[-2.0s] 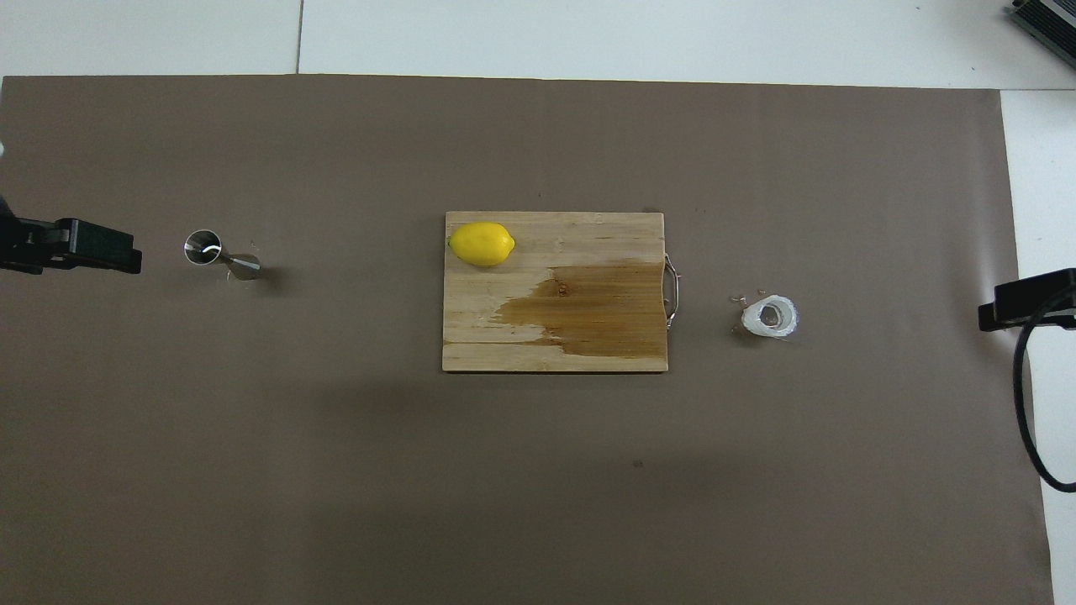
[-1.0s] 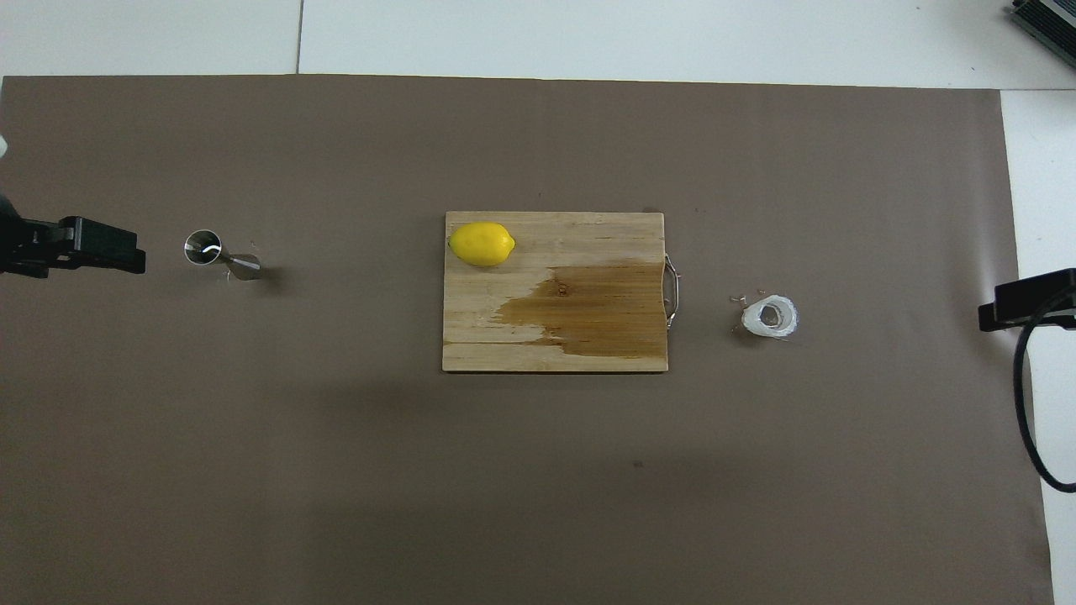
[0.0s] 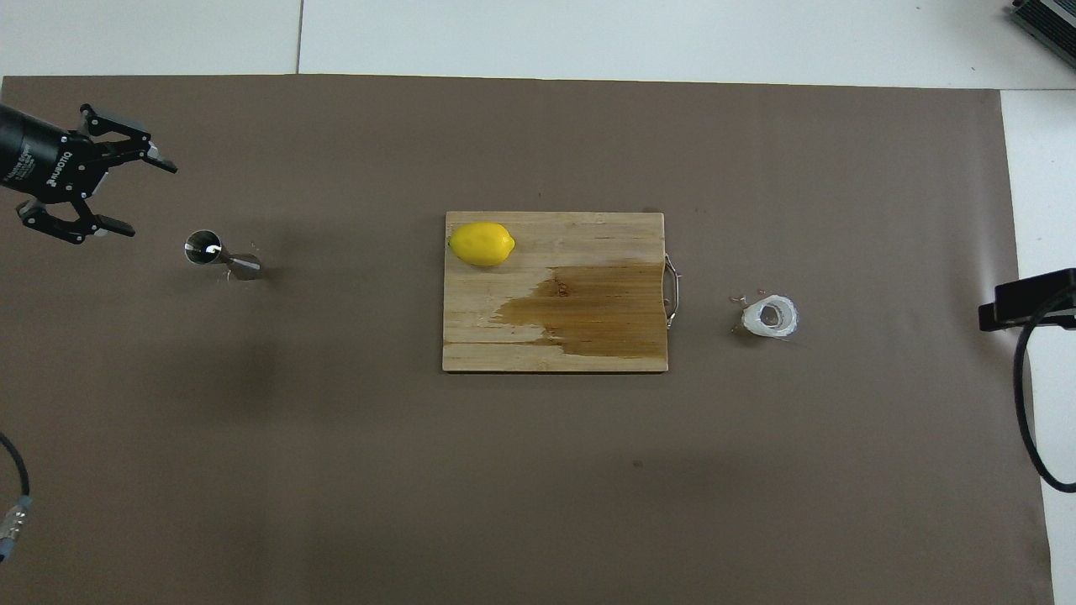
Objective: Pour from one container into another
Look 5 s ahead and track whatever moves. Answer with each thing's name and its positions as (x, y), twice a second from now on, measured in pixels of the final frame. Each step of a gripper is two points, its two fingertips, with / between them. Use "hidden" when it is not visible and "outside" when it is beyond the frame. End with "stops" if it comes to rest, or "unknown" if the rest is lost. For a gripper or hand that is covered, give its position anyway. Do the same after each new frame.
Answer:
metal jigger: (222, 255) (222, 255) (222, 255) (222, 255) (222, 255) (222, 255) (222, 255) (222, 255) (219, 254) (226, 245) (288, 230)
robot's left gripper: (168, 168)/(128, 227) (155, 168)/(132, 232) (162, 162)/(152, 227) (164, 187)/(164, 250) (192, 225)/(198, 283) (217, 231)/(229, 288) (226, 230)/(240, 286) (233, 239)/(242, 270) (232, 245)/(236, 258) (240, 238)/(244, 251) (300, 221)/(304, 237)

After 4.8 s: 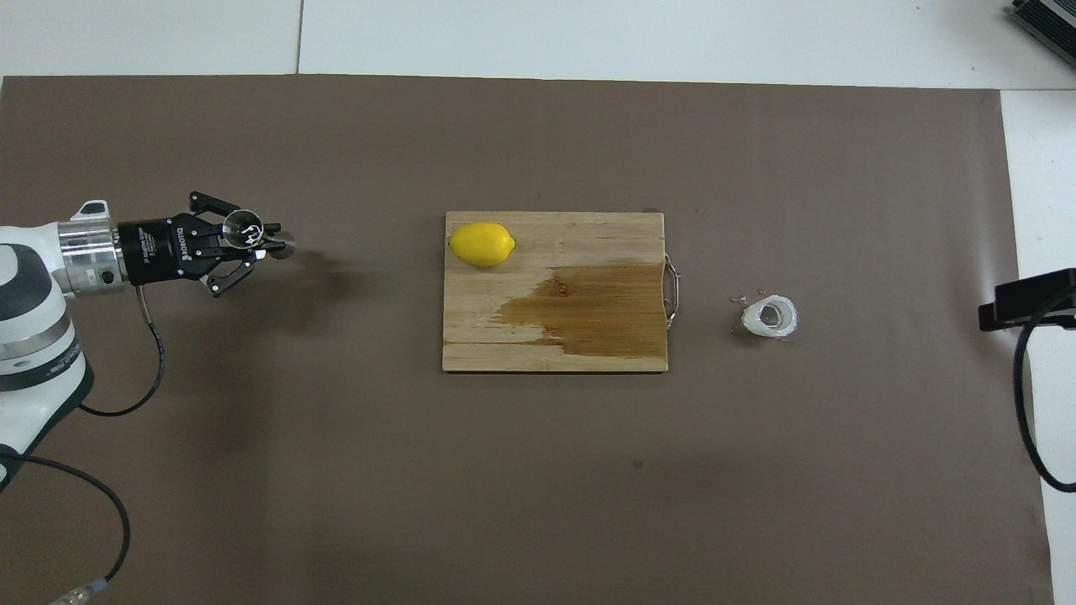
metal jigger: (257, 235) (360, 217) (474, 245) (519, 268) (543, 284) (550, 294) stops
robot's left gripper: (276, 226)/(280, 241) (376, 209)/(379, 226) (489, 236)/(495, 252) (536, 257)/(543, 271) (547, 271)/(554, 285) (555, 285)/(562, 298) (542, 272)/(566, 316) (521, 261)/(549, 315) (494, 273)/(508, 333) (456, 284)/(445, 342) (405, 285)/(362, 330)

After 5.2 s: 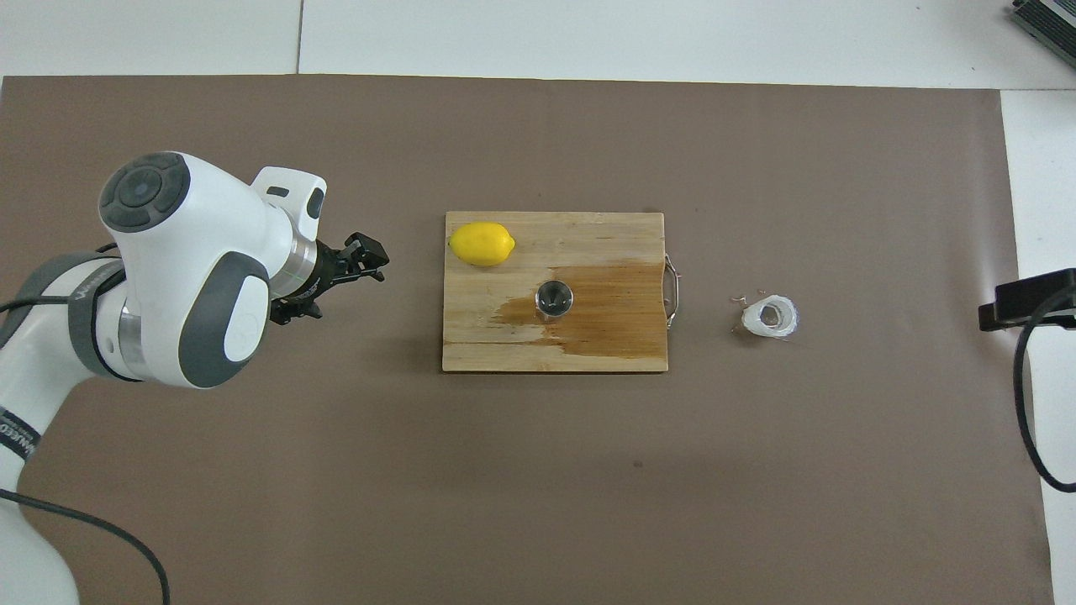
small clear measuring cup: (770, 316) (770, 316) (770, 316) (770, 316) (770, 316) (770, 316) (770, 316) (770, 316) (767, 316) (766, 314) (744, 301)
robot's left gripper: (376, 273)/(320, 308) (300, 251)/(229, 256) (153, 270)/(65, 265) (109, 254)/(15, 251) (134, 282)/(45, 279) stops
robot's right gripper: outside/(990, 320) outside/(997, 364) (1074, 347)/(987, 376) (1010, 302)/(968, 371) (952, 296)/(939, 366) (854, 271)/(853, 332) (794, 280)/(797, 336) (774, 294)/(779, 351) (748, 292)/(751, 348) (745, 300)/(746, 331) (731, 289)/(731, 318)

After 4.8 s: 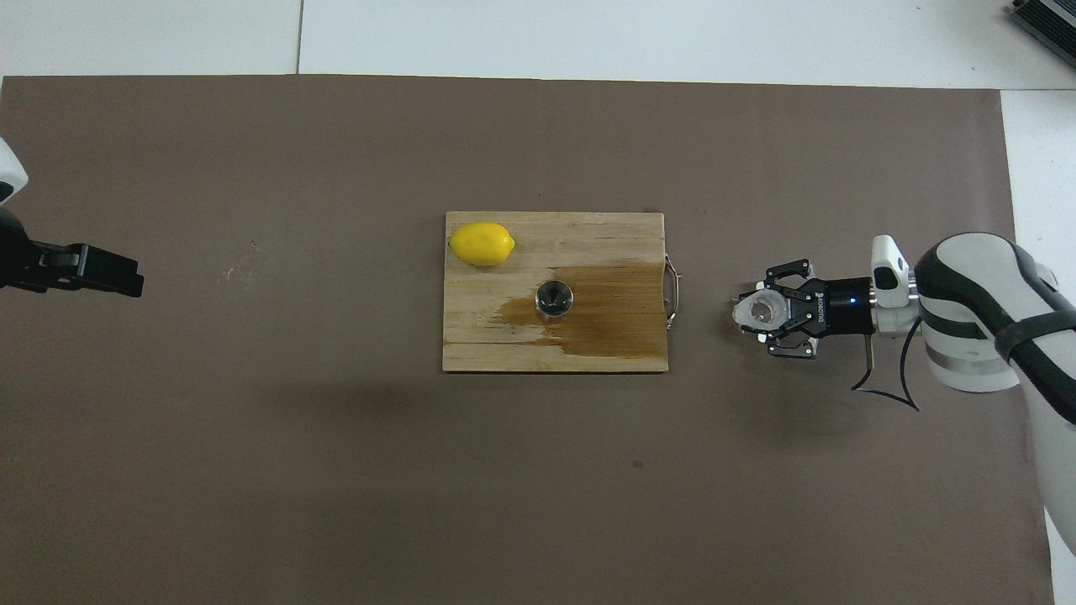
small clear measuring cup: (762, 311) (704, 279) (642, 281) (622, 283) (600, 285) (588, 286) (586, 282) (581, 282) stops
robot's right gripper: (738, 297)/(739, 325) (682, 269)/(679, 299) (632, 268)/(626, 300) (621, 268)/(618, 301) (602, 266)/(599, 299) (593, 266)/(591, 298) (593, 255)/(591, 288) (596, 251)/(596, 283) (585, 257)/(587, 283) (587, 260)/(589, 275) (592, 260)/(592, 274)

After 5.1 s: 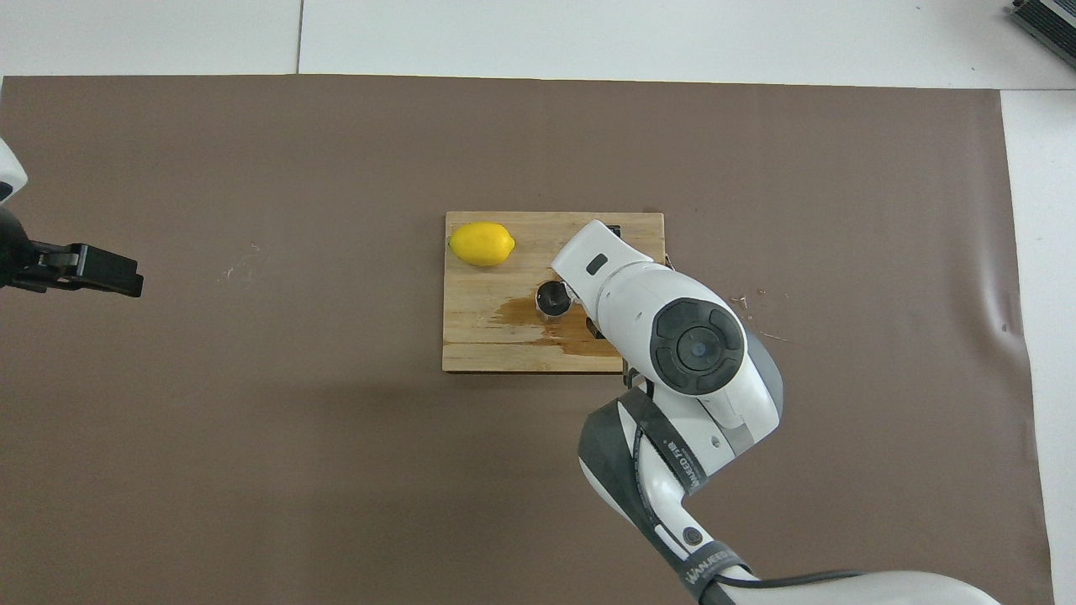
small clear measuring cup: (578, 284) (577, 282) (593, 259) (665, 250) (725, 274) (751, 298) (764, 299) stops
robot's right gripper: (591, 260)/(591, 275) (585, 263)/(583, 277) (588, 250)/(585, 264) (654, 240)/(650, 253) (705, 264)/(703, 277) (722, 289)/(722, 301) (740, 276)/(737, 312) (754, 263)/(749, 321) (758, 270)/(749, 328) (801, 266)/(783, 323) (831, 300)/(787, 346)

